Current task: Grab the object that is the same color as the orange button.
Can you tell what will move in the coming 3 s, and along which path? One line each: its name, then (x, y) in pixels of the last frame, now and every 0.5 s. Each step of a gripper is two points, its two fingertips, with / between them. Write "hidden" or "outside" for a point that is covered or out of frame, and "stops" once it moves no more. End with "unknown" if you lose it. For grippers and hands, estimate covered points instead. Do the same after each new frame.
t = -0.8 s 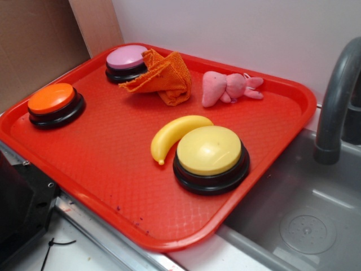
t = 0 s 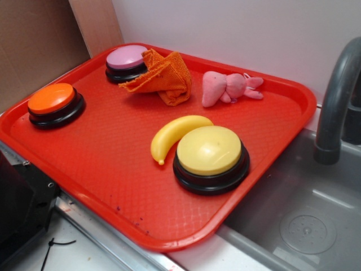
orange cloth: (162, 77) (166, 79) (170, 81) (174, 82) (148, 76) (114, 69) (80, 61)
robot's right gripper: outside (66, 41)/(113, 22) (113, 73)/(141, 44) (137, 104)/(158, 76) (158, 100)/(176, 81) (144, 87)/(155, 80) (78, 46)/(91, 43)

